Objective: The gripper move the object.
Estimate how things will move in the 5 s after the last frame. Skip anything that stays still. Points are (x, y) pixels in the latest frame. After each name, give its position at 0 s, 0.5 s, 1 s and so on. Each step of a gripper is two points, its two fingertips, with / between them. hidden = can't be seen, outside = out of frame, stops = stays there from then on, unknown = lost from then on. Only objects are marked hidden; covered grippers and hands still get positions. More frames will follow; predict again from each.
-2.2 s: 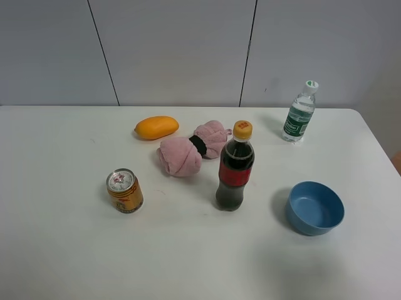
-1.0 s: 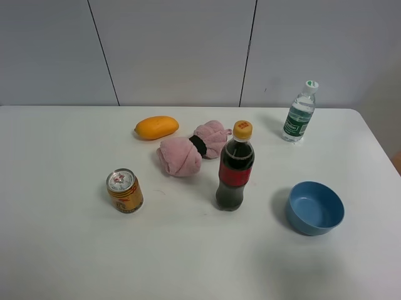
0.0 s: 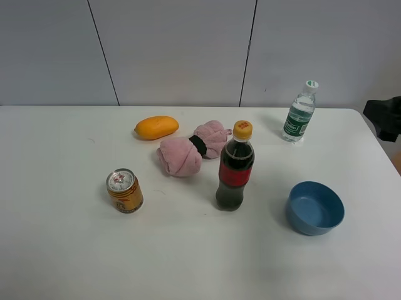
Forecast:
black robot gripper: (366, 107)/(397, 101) (330, 110)/(370, 108) (314, 118)/(360, 116) (308, 131)/(353, 128) (300, 133)/(342, 129) (296, 125)/(335, 121) (293, 117)/(329, 115) (287, 107)/(321, 109) (280, 106)/(314, 109) (280, 106)/(310, 110) (283, 106)/(307, 111)

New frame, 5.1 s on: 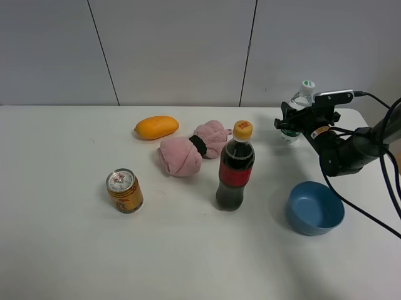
clear water bottle with green label: (296, 114) (299, 91) (288, 49) (246, 38) (192, 52) (146, 96) (162, 172) (157, 185) (154, 194) stops
black robot gripper: (283, 106)/(307, 111) (283, 86)/(310, 86) (267, 42)/(300, 39) (221, 29)/(255, 24) (160, 44)/(197, 37) (108, 96)/(150, 84) (130, 180)/(169, 163) (130, 193)/(165, 178) (131, 204)/(163, 188) stops

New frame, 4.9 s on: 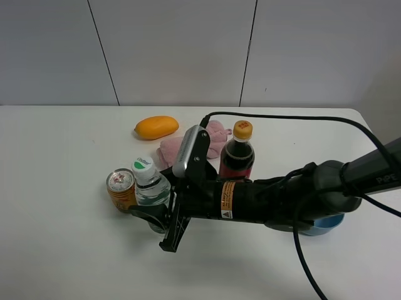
clear water bottle with green label: (154, 197) (153, 194) (153, 198) (152, 195) (149, 188) (132, 156) (103, 119) (102, 127) (100, 136) (102, 140) (104, 142)
black robot gripper: (129, 209)/(162, 191) (132, 205)/(160, 188) (133, 210)/(159, 191) (133, 207)/(158, 188) (128, 200)/(154, 181) (104, 163)/(134, 149) (73, 123)/(103, 111) (75, 130)/(103, 119) (78, 137)/(103, 127) (77, 138)/(103, 126) (68, 133)/(101, 118)

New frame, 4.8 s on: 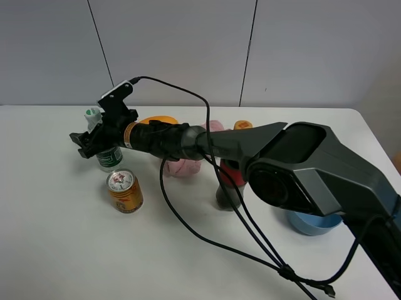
black robot gripper: (70, 136)/(103, 119) (63, 124)/(97, 112) (44, 62)/(65, 58) outside (20, 45)/(66, 64) (136, 53)/(160, 44) (242, 20)/(269, 5) outside outside outside outside

